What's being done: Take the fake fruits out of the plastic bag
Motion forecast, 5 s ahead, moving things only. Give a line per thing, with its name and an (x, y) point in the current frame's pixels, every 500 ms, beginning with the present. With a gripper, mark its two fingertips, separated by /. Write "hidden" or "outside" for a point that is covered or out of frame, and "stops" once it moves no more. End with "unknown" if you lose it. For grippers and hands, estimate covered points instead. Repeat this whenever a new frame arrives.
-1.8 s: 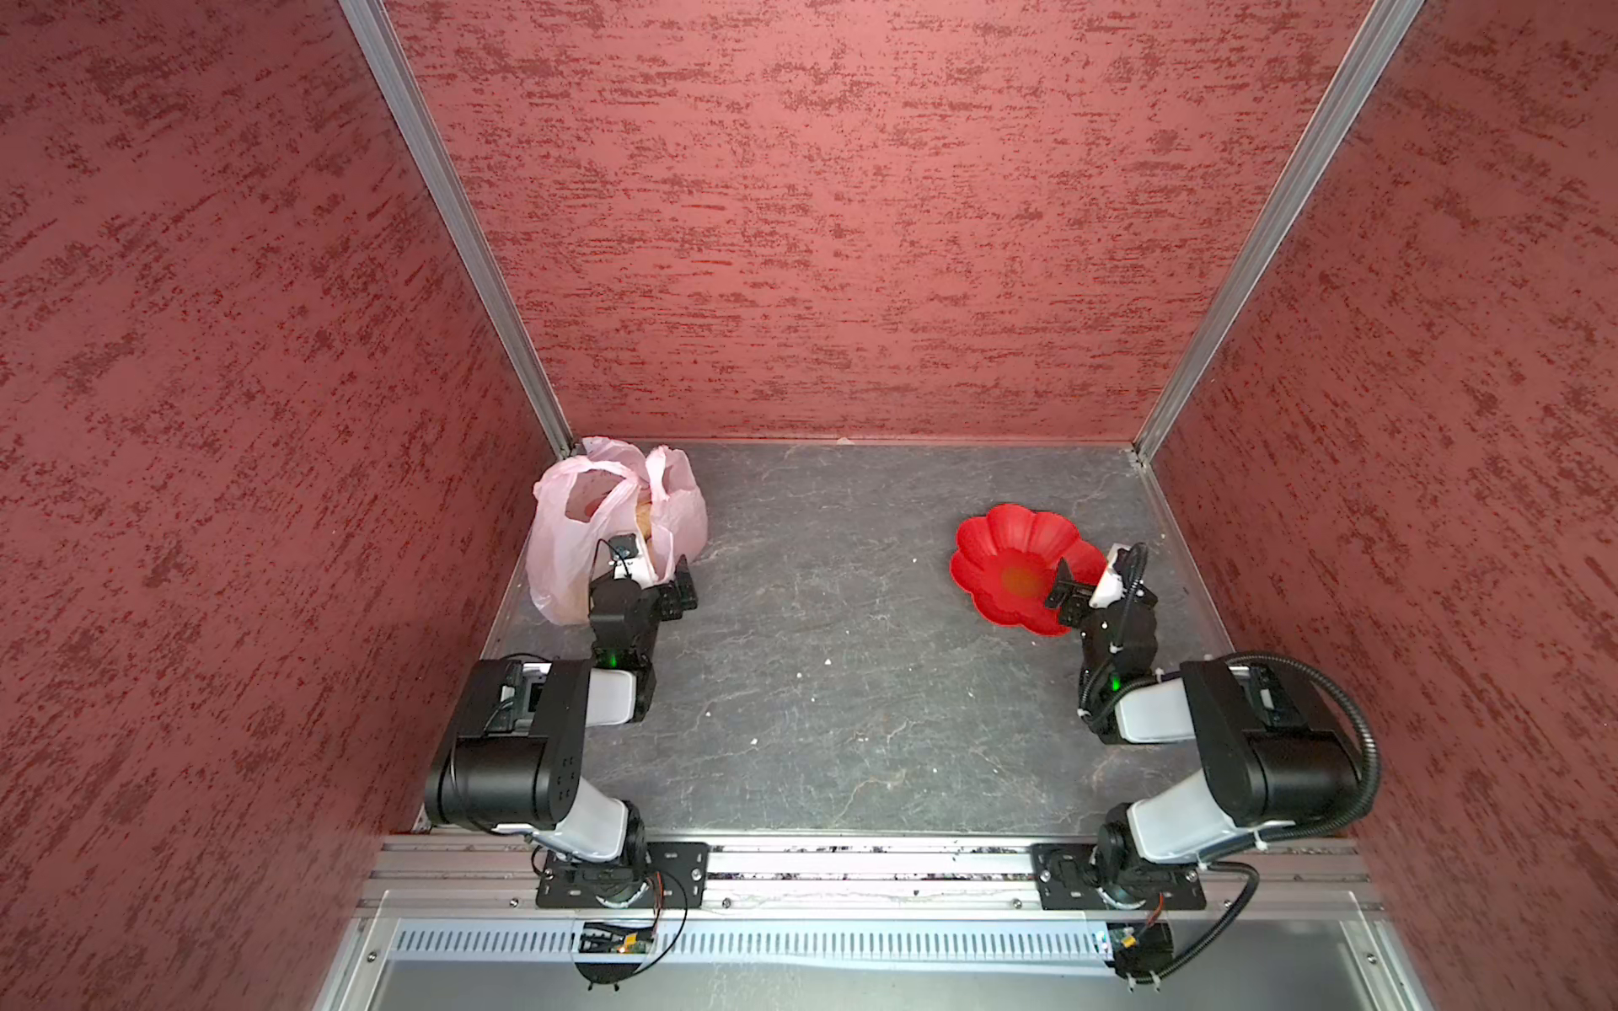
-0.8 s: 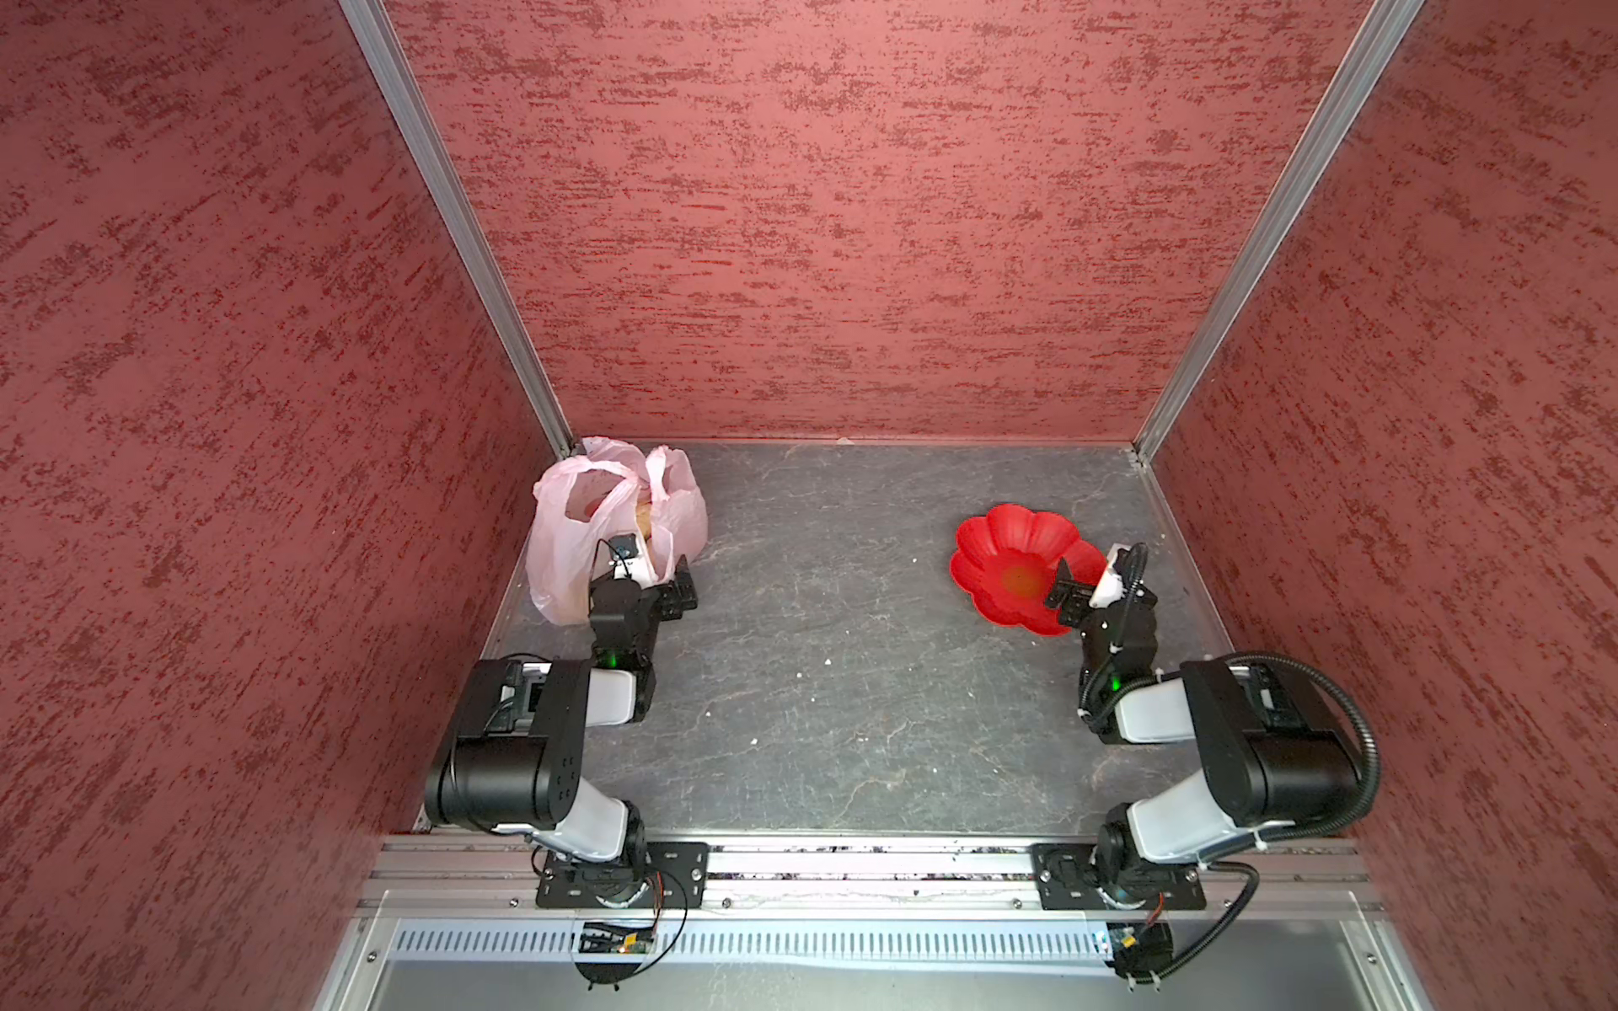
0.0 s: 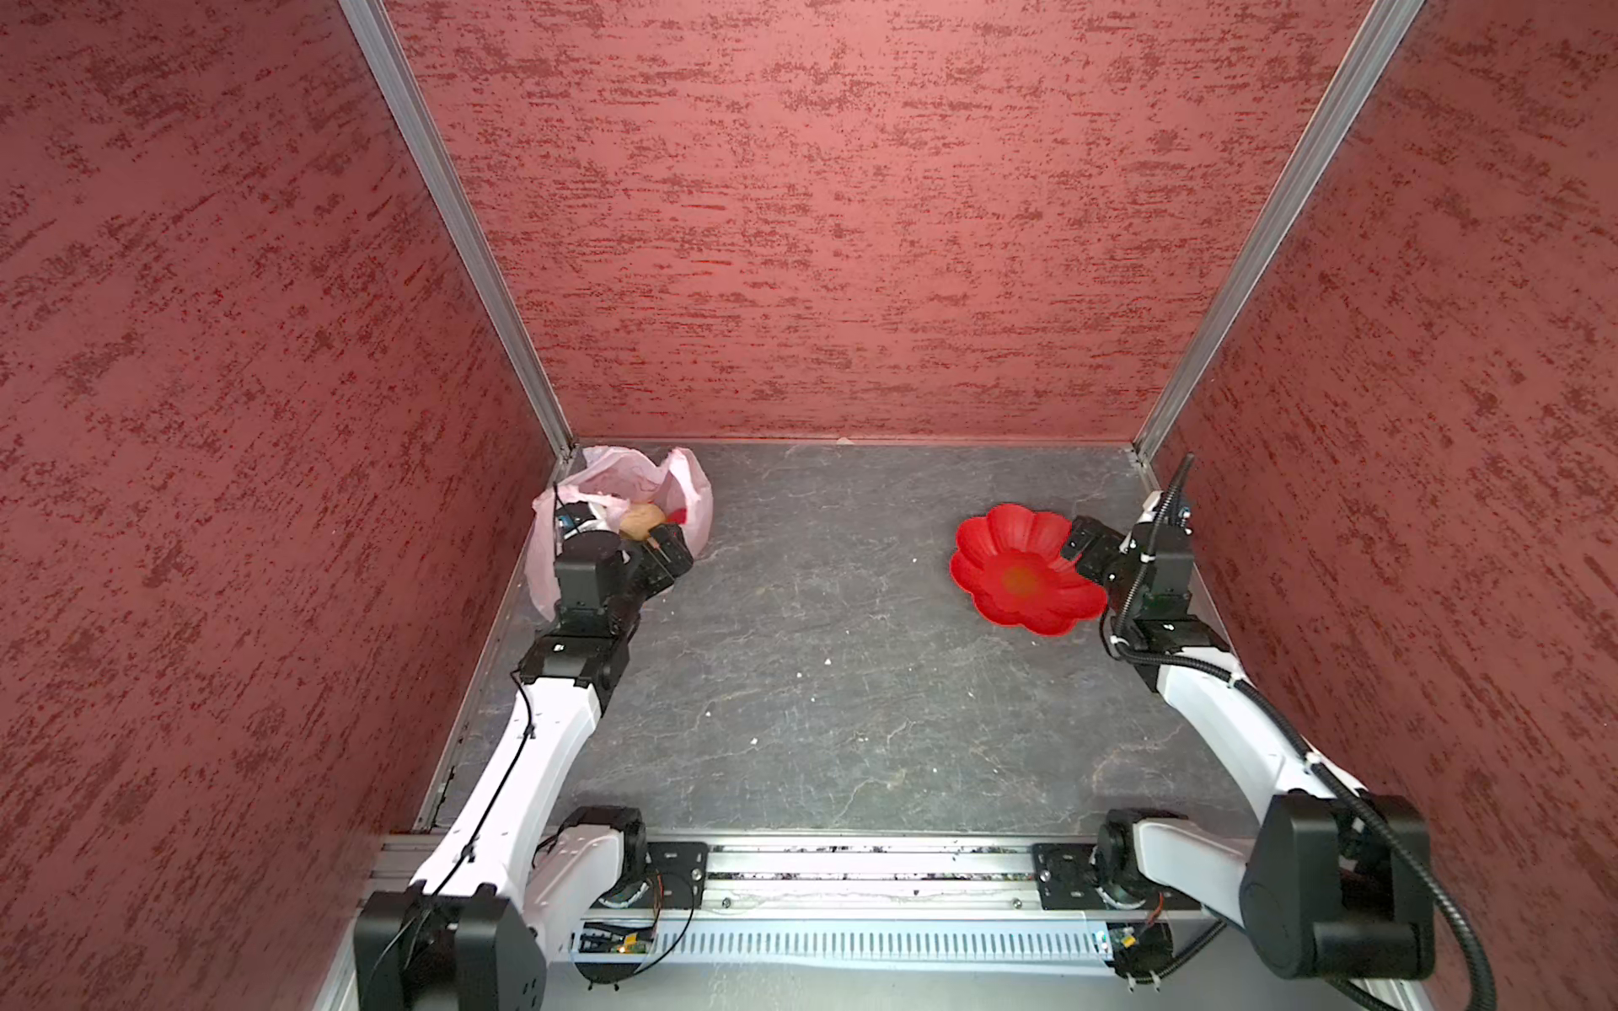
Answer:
pink plastic bag: (614, 526) (662, 533) (672, 543) (686, 562) (695, 574) stops
red flower-shaped bowl: (1026, 566) (1026, 566) (1026, 566) (1026, 566) (1026, 566) (1026, 566) (1023, 566) (1015, 570) (1004, 600) (996, 638) (995, 647)
beige round fake fruit: (642, 521) (650, 528) hidden hidden (684, 570) (685, 571) hidden (688, 574) stops
robot's left gripper: (624, 558)/(677, 526) (637, 578)/(703, 555) (627, 592)/(695, 568) (619, 655)/(681, 611) (642, 678)/(700, 643) (627, 581)/(694, 554) (619, 549)/(690, 522) (615, 538)/(682, 509) stops
robot's right gripper: (1076, 521)/(1130, 550) (1061, 542)/(1114, 570) (1050, 553)/(1103, 580) (1046, 543)/(1099, 569) (1051, 549)/(1103, 575) (1092, 575)/(1131, 599) (1079, 600)/(1100, 614) (1081, 595)/(1082, 596) (1063, 629)/(1064, 629) (1068, 667)/(1069, 668) (1067, 687)/(1068, 688)

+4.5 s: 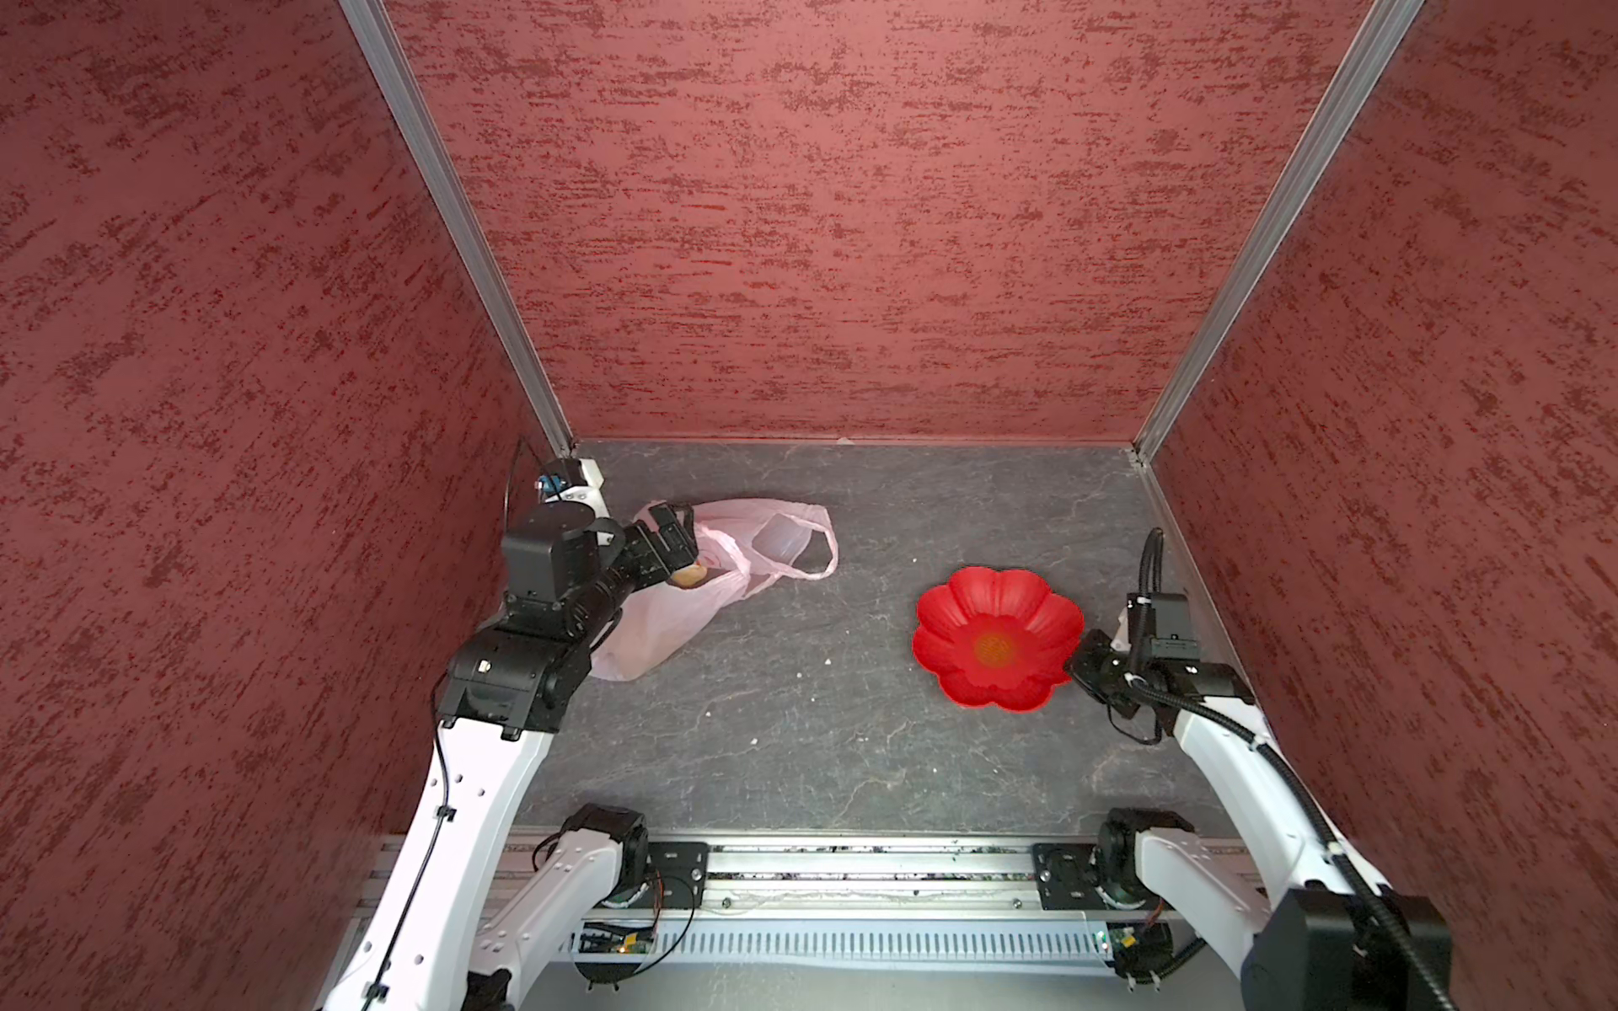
pink plastic bag: (695, 581) (695, 581) (695, 581) (695, 581) (695, 581) (695, 581) (695, 581) (695, 581) (694, 572) (693, 559) (718, 546)
robot's left gripper: (622, 533)/(686, 507) (625, 532)/(688, 506) (630, 531)/(692, 505) (632, 532)/(694, 506) (615, 536)/(681, 506) (670, 564)/(741, 541) (686, 574)/(757, 549) (693, 574)/(756, 552) (685, 582)/(746, 558) (649, 629)/(708, 596) (679, 573)/(729, 540)
robot's right gripper: (1068, 666)/(1069, 667) (1067, 687)/(1068, 688) (1066, 693)/(1072, 699) (1063, 685)/(1083, 704) (1075, 618)/(1099, 635) (942, 512)/(978, 510) (812, 505)/(840, 483) (788, 529)/(813, 499) (778, 530)/(800, 502) (769, 470)/(769, 470) (847, 435)/(847, 435)

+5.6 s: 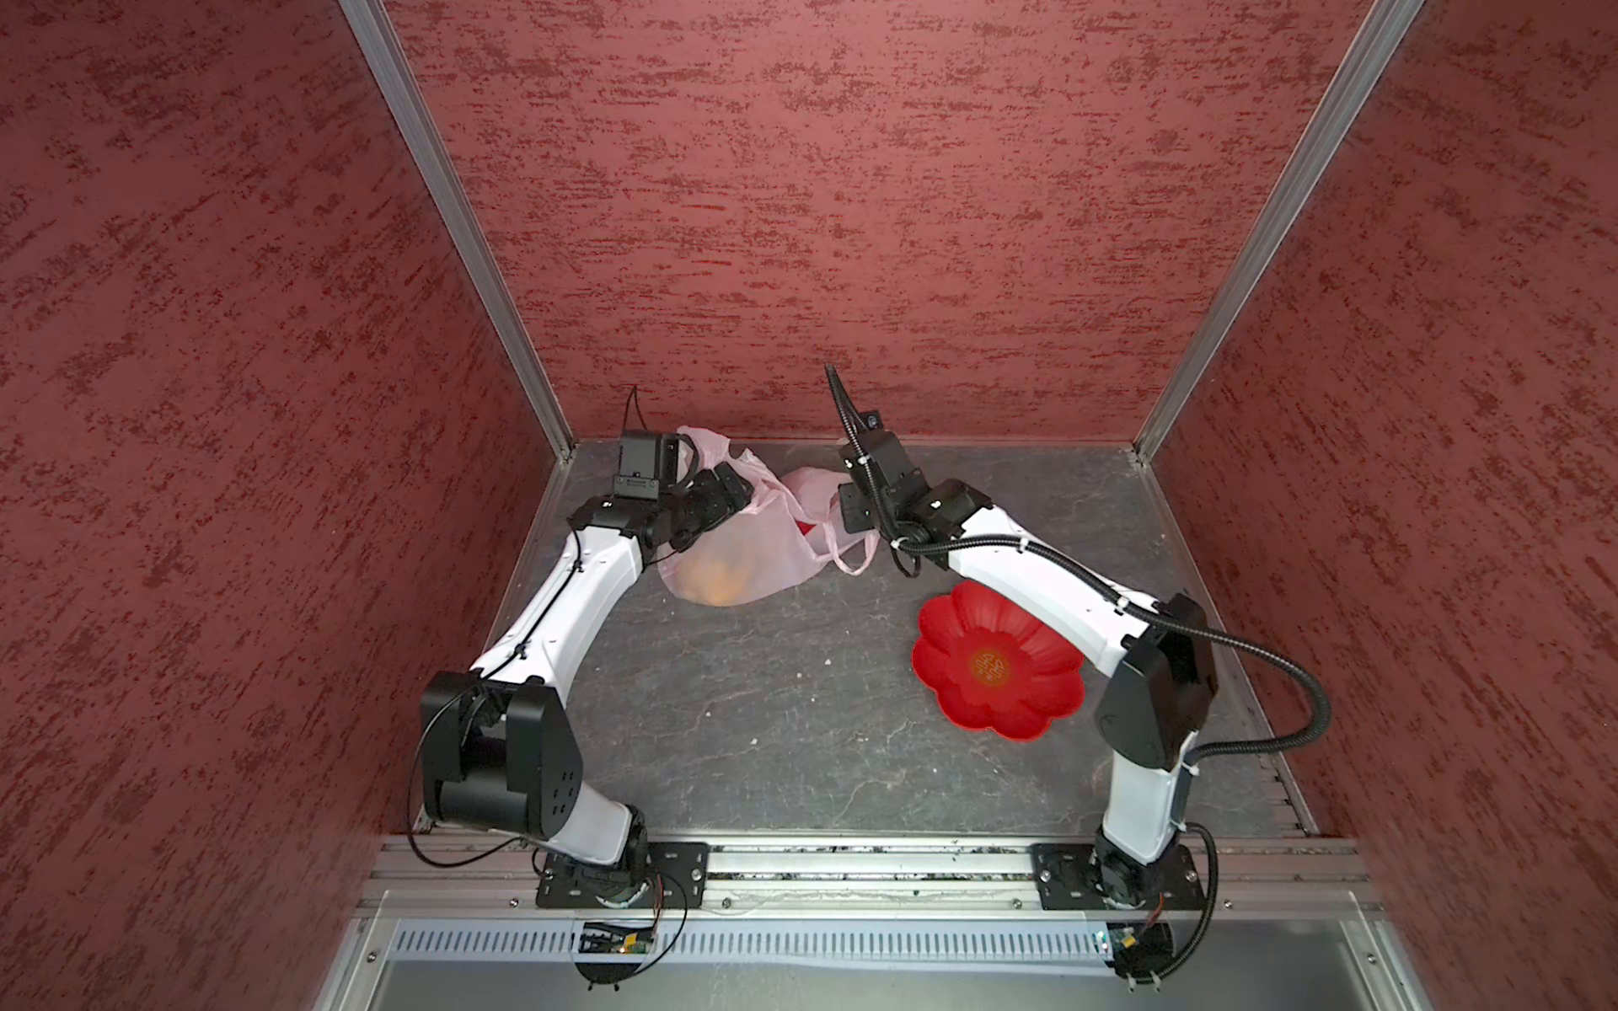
pink plastic bag: (756, 531) (751, 546) (751, 559) stops
red fake fruit: (804, 528) hidden hidden hidden hidden hidden hidden hidden hidden hidden (806, 561)
robot's left gripper: (708, 516)/(749, 486) (686, 541)/(735, 510) (668, 601)/(705, 581) (683, 582)/(719, 562) (679, 573)/(715, 553) (693, 577)/(706, 571) (693, 579)/(699, 576) (688, 574)/(692, 572) (688, 569)/(691, 567) (684, 576)/(686, 574) (695, 631)/(697, 630)
robot's right gripper: (864, 491)/(864, 491) (799, 582)/(799, 582) (785, 584)/(804, 580) (809, 574)/(843, 565) (818, 571)/(857, 559) (779, 642)/(808, 611) (769, 711)/(785, 663) (765, 727)/(768, 672) (757, 715)/(751, 669) (755, 657)/(755, 657) (800, 570)/(800, 569)

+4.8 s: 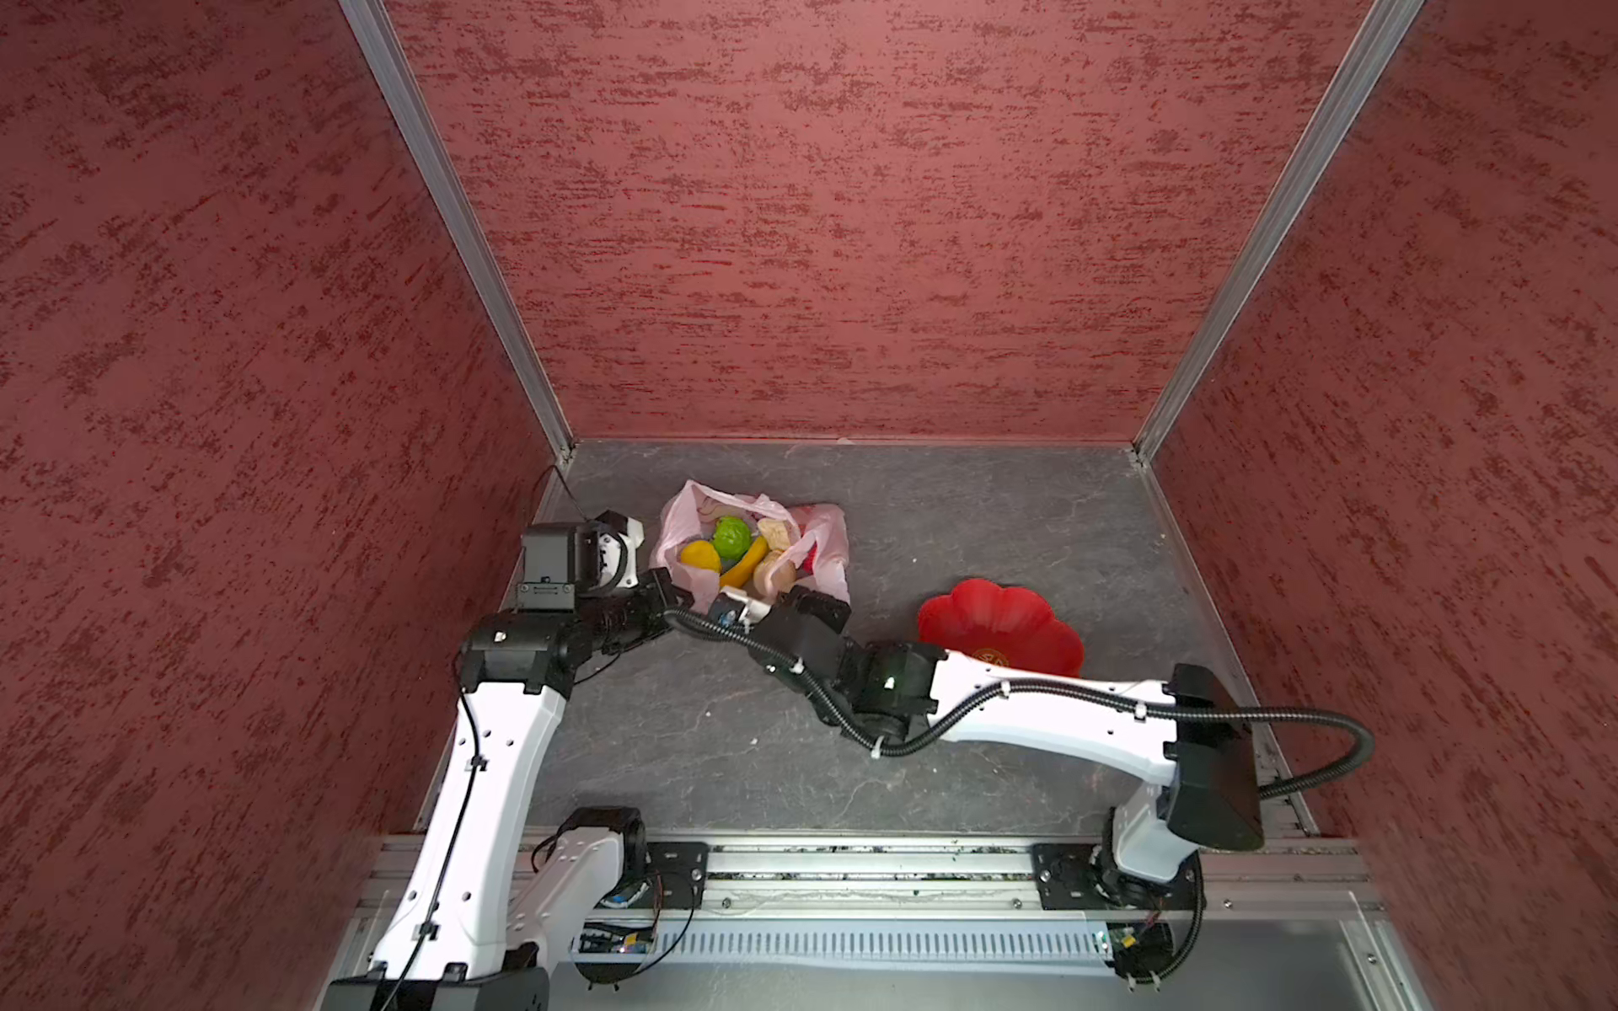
pink plastic bag: (751, 556) (753, 571) (764, 587) (773, 588) (777, 590) (779, 596) stops
yellow fake banana: (743, 566) (736, 576) (748, 579) (753, 575) (750, 578) (745, 586) (741, 590) (738, 591) hidden (740, 601) (731, 607)
green fake fruit: (731, 536) (738, 548) hidden (746, 559) (745, 560) (742, 562) (741, 564) hidden hidden hidden (736, 571)
robot's left gripper: (691, 601)/(693, 600) (685, 661)/(687, 660) (694, 707)/(694, 707) (715, 695)/(715, 695) (715, 677)/(715, 677) (715, 669)/(716, 669) (708, 669)/(708, 668) (696, 695)/(697, 695) (685, 734)/(685, 734) (709, 680)/(709, 680) (709, 665)/(709, 665)
robot's right gripper: (784, 595)/(784, 595) (828, 571)/(831, 569) (899, 584)/(904, 582) (916, 573)/(934, 570) (918, 536)/(946, 529) (780, 553)/(803, 541) (746, 605)/(761, 598) (747, 609)/(760, 604) (769, 605)/(784, 598) (769, 619)/(776, 613) (746, 639)/(747, 638)

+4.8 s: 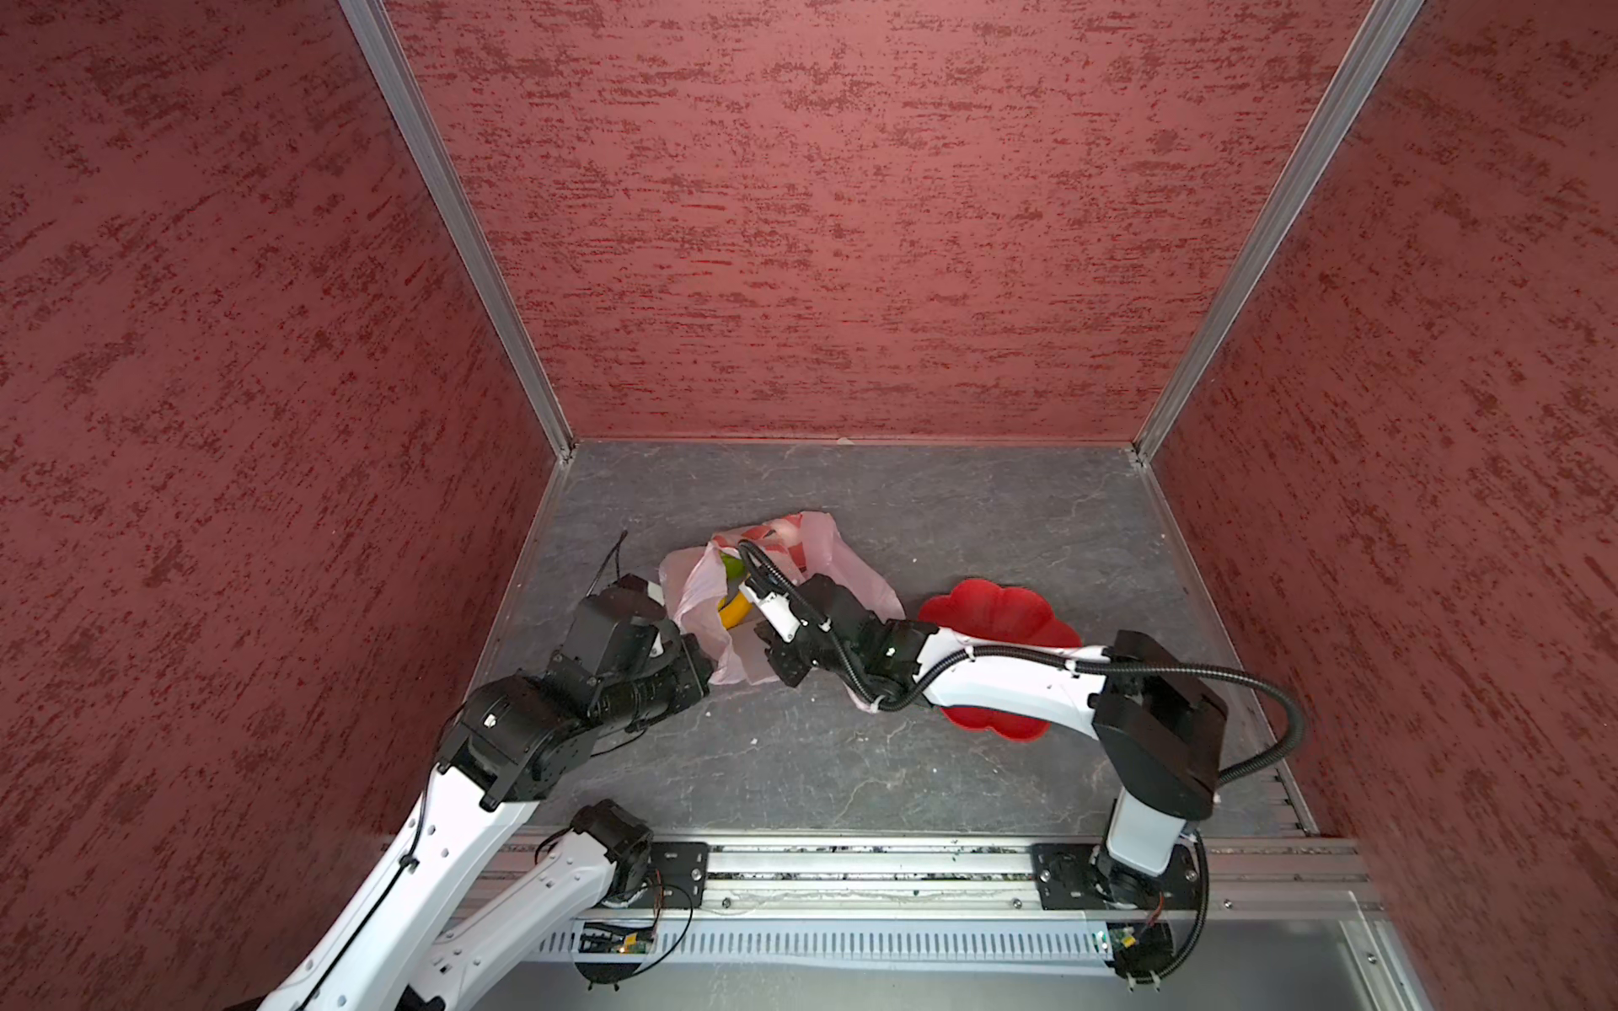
robot's left gripper: (711, 667)/(711, 667) (701, 671)/(702, 671) (693, 710)/(694, 710) (702, 706)/(702, 706) (716, 690)/(716, 689) (719, 689)/(719, 689) (719, 688)/(720, 688) (714, 691)/(714, 691) (703, 697)/(704, 697) (705, 696)/(705, 695) (722, 662)/(722, 662)
robot's right gripper: (755, 635)/(757, 633) (731, 634)/(732, 633) (737, 591)/(746, 583) (741, 581)/(774, 561) (754, 578)/(791, 559) (759, 582)/(793, 565) (762, 576)/(790, 563) (764, 575)/(789, 563) (766, 577)/(791, 566) (767, 578)/(790, 568) (759, 583)/(778, 572)

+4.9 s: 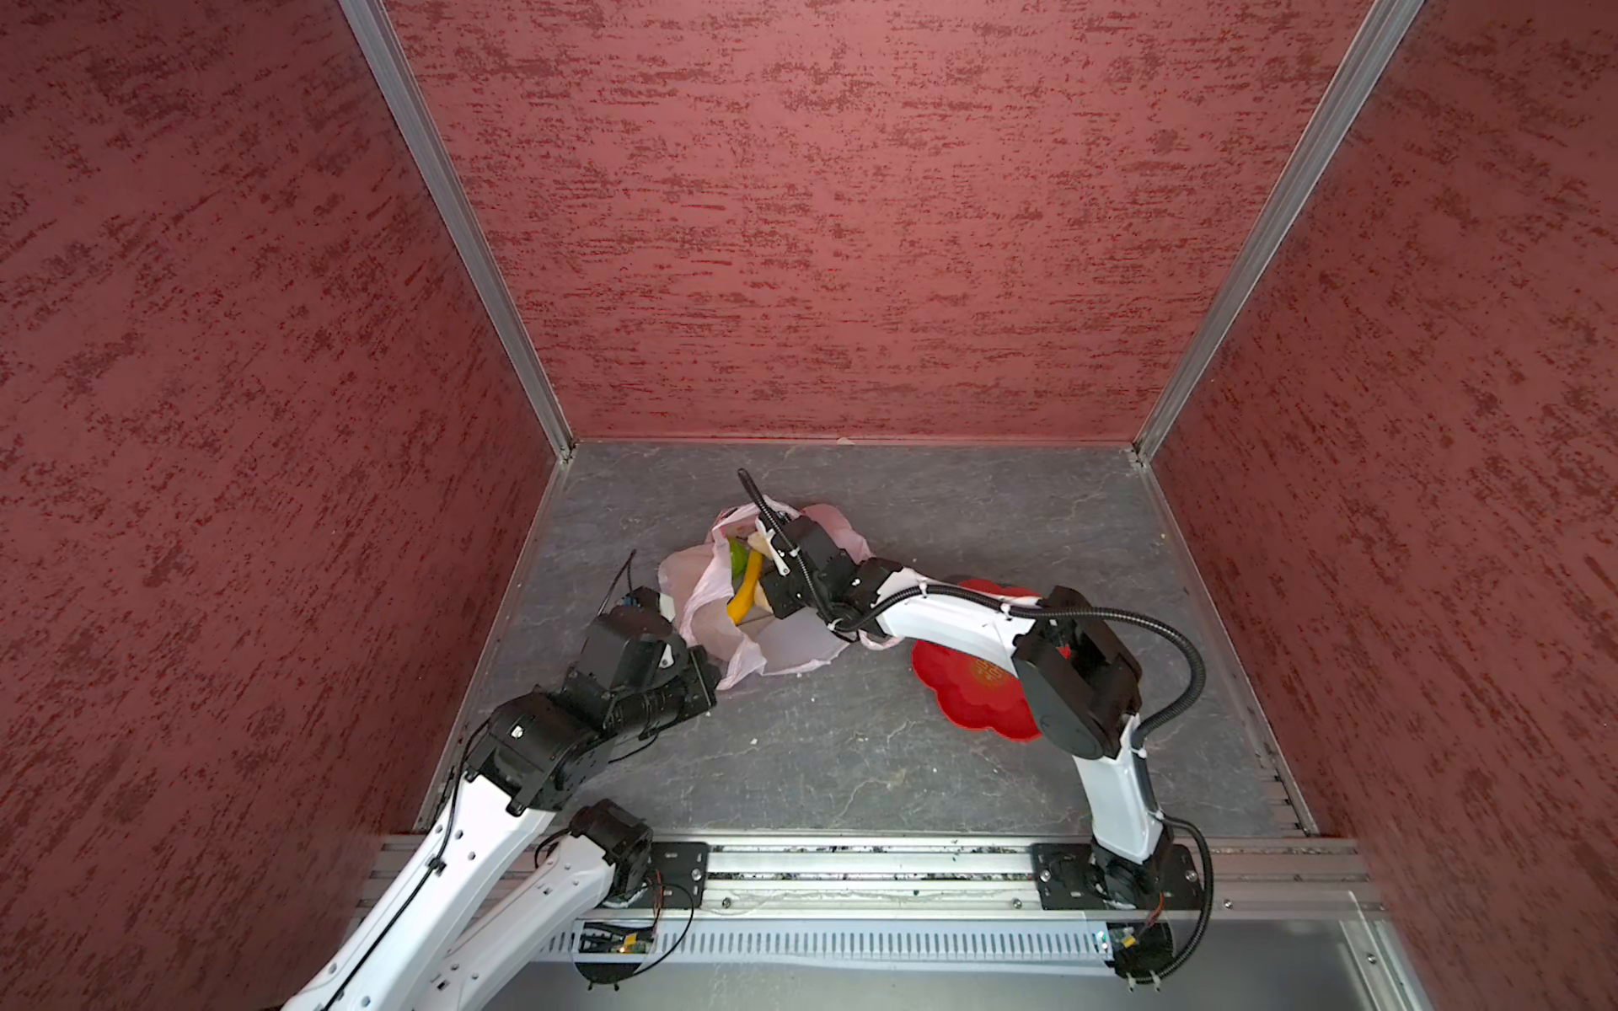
beige round fake fruit: (771, 599) (765, 607) (776, 629) (777, 636) (775, 637) (774, 636) (771, 612) (811, 553) (870, 547) (946, 586) hidden
robot's left gripper: (719, 673)/(719, 673) (715, 621)/(716, 621) (710, 619)/(711, 618) (702, 671)/(702, 671) (698, 702)/(698, 702) (697, 705)/(698, 705) (707, 685)/(708, 684) (714, 637)/(714, 636) stops
robot's right gripper: (761, 581)/(781, 570) (755, 590)/(772, 579) (765, 570)/(777, 562) (763, 601)/(779, 590) (757, 639)/(792, 615) (760, 635)/(780, 622) (761, 608)/(782, 593) (788, 567)/(812, 550) (879, 501)/(907, 491) (946, 576)/(974, 573) (957, 600)/(984, 599)

